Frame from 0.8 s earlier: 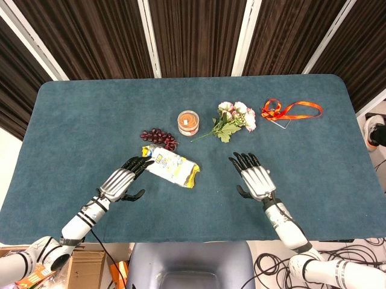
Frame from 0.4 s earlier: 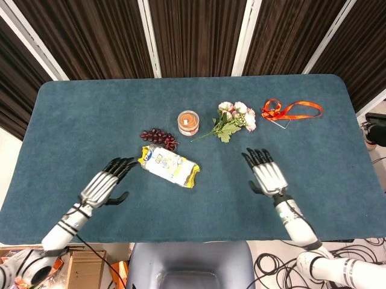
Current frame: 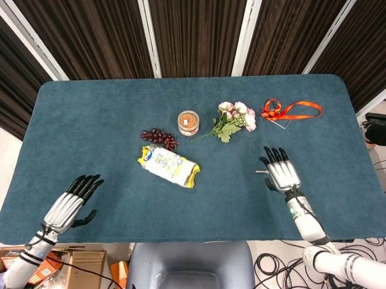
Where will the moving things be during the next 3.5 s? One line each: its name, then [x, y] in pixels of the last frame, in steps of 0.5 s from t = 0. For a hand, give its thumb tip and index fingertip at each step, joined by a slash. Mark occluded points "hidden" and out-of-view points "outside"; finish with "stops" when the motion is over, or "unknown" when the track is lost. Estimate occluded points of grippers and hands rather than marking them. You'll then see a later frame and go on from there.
left robot hand: [95, 210]/[104, 180] [91, 213]/[99, 184] [89, 214]/[98, 184] stops
right robot hand: [266, 178]/[261, 158] [259, 176]/[257, 165] [259, 174]/[259, 166] [259, 175]/[258, 167] [258, 175]/[257, 167] [261, 175]/[261, 169] [262, 175]/[263, 169] [261, 174]/[260, 164]

